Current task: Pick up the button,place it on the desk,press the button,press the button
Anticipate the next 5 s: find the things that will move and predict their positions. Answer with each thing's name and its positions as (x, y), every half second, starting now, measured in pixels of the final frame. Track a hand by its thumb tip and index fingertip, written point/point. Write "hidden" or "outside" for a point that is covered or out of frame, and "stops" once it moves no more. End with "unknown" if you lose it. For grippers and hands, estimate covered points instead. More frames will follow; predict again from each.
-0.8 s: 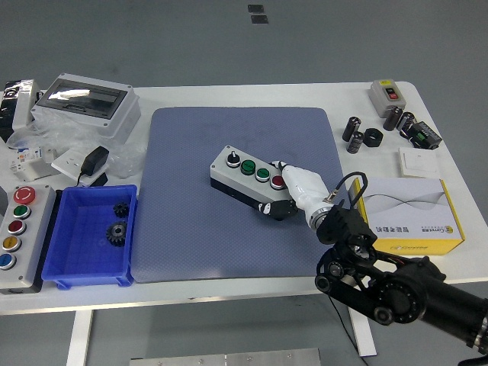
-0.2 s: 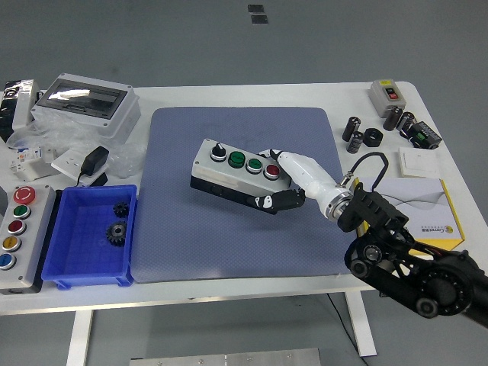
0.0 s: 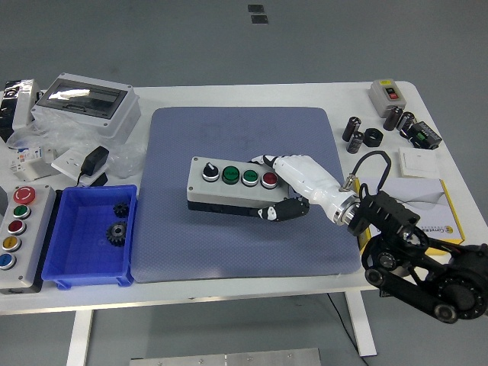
grey four-button control box: (238, 187) (240, 223) (246, 223) (249, 222) (252, 223) (253, 223) stops
white and black robot hand: (251, 213)/(250, 162) (256, 243)/(246, 197) (260, 244)/(253, 198) (263, 243)/(255, 197) (268, 242)/(256, 196) (274, 239)/(255, 191) (273, 234)/(259, 186) (280, 233)/(269, 186) (285, 236)/(275, 188) stops

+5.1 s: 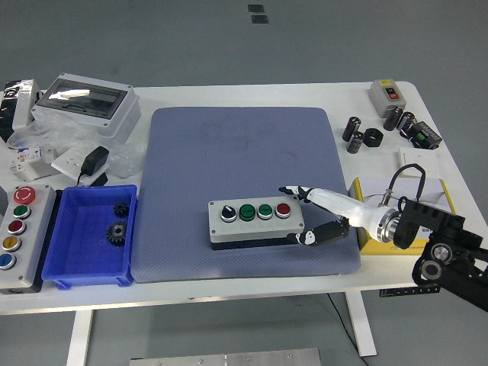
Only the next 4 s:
white and black robot hand: (287, 237)/(279, 189) (329, 201)/(324, 152) (312, 217)/(297, 191) (293, 205)/(274, 199) (297, 212)/(281, 206) (294, 203)/(277, 198) (315, 136)/(300, 122) (340, 142)/(348, 94) (379, 122)/(382, 98)

